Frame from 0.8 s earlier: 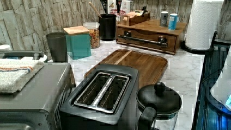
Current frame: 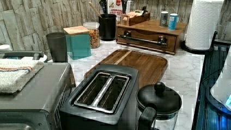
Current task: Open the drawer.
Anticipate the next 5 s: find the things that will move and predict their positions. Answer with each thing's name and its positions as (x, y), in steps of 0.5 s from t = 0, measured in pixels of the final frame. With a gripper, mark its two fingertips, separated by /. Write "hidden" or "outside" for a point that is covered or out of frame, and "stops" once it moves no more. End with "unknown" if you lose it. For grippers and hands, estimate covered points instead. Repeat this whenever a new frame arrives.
wooden drawer with metal handle: (149, 37) (149, 37) (149, 37) (149, 37) (149, 37) (149, 37) (149, 37) (149, 37) (149, 37) (148, 38) (145, 41)
black robot gripper: (107, 16)/(124, 13) (118, 24)/(128, 20) (128, 25)/(137, 21) (133, 27)/(141, 24) (133, 33)/(141, 28) (132, 39)/(141, 34) (133, 44)/(141, 38) (134, 48)/(142, 42) (131, 51)/(139, 44) (130, 52)/(138, 45) (127, 56)/(135, 49)

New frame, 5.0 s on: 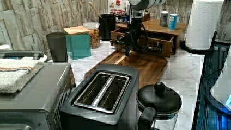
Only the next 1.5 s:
wooden drawer with metal handle: (145, 41) (139, 45) stops
black robot gripper: (127, 56)/(135, 49) (121, 64)/(130, 55) (121, 66)/(129, 57) (121, 66)/(130, 57)

